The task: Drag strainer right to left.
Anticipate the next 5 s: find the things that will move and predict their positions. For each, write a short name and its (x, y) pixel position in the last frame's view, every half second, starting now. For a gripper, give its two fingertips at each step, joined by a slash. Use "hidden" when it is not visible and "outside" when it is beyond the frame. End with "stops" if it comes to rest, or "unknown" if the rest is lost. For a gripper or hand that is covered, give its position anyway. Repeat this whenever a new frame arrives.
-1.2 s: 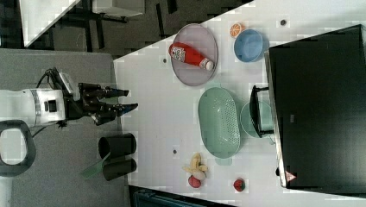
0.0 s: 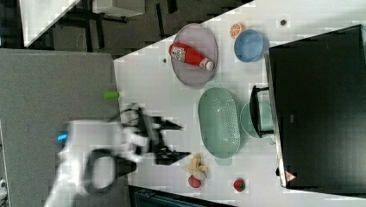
green oval strainer: (220, 123) (220, 123) (214, 125) (207, 126) (201, 127) (183, 132) (169, 133) (160, 132) (152, 131) (149, 130) (152, 129)
black robot gripper: (182, 127)/(191, 153) (198, 116)/(205, 140) (203, 113)/(207, 130) (200, 114)/(204, 130) (195, 114)/(198, 133) (175, 123)/(177, 134) (160, 126)/(162, 132) (153, 125)/(155, 132) (146, 125)/(148, 131) (148, 120)/(150, 137) (151, 123)/(154, 141)

